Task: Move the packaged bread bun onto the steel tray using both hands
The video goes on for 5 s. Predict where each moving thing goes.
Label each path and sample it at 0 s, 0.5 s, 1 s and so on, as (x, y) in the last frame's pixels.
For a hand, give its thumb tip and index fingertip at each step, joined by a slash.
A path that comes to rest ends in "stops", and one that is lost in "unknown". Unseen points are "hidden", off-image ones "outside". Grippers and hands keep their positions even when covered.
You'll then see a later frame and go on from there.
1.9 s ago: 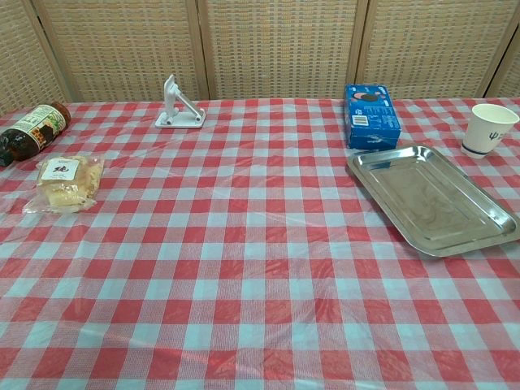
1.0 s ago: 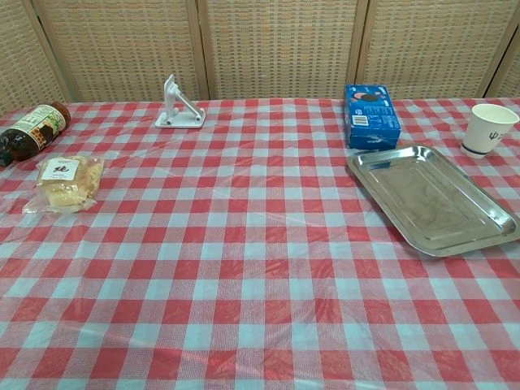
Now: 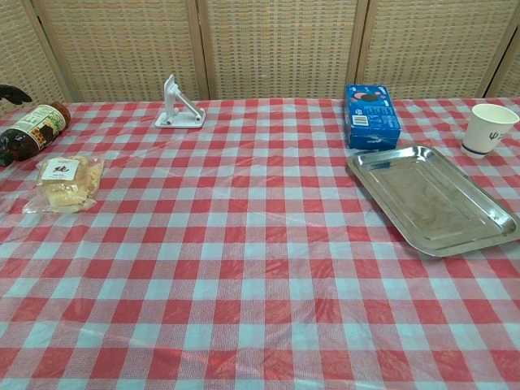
packaged bread bun: (68, 184) (68, 184) (69, 184) (81, 175) (94, 145) (161, 131) (234, 150) (263, 174) (266, 179) stops
left robot hand: (0, 158)/(31, 100) (17, 192)/(56, 135) (35, 201)/(76, 155) (52, 188)/(84, 149) (71, 154)/(94, 115) (139, 139)/(161, 98) (214, 155)/(233, 118) (247, 182)/(275, 125) (222, 158)/(249, 90) (52, 137)/(81, 47) outside

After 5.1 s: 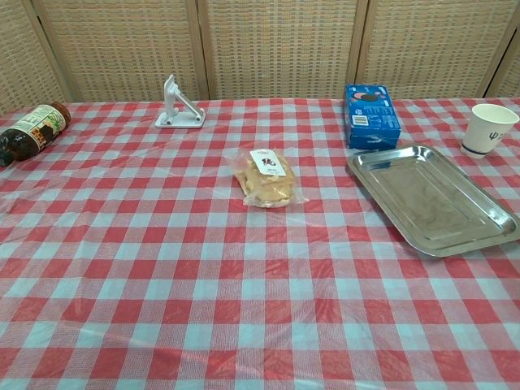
packaged bread bun: (266, 179) (266, 179) (266, 179) (266, 179) (261, 181) (256, 185) (284, 141) (396, 148) (409, 174) (416, 184) (420, 182)
right robot hand: outside (344, 175)/(291, 82) (311, 190)/(271, 119) (296, 197)/(259, 137) (278, 204)/(247, 151) (268, 201)/(243, 155) (297, 157)/(269, 107) (409, 164)/(381, 114) (423, 190)/(396, 143) (437, 187)/(402, 121) (478, 159)/(450, 80)

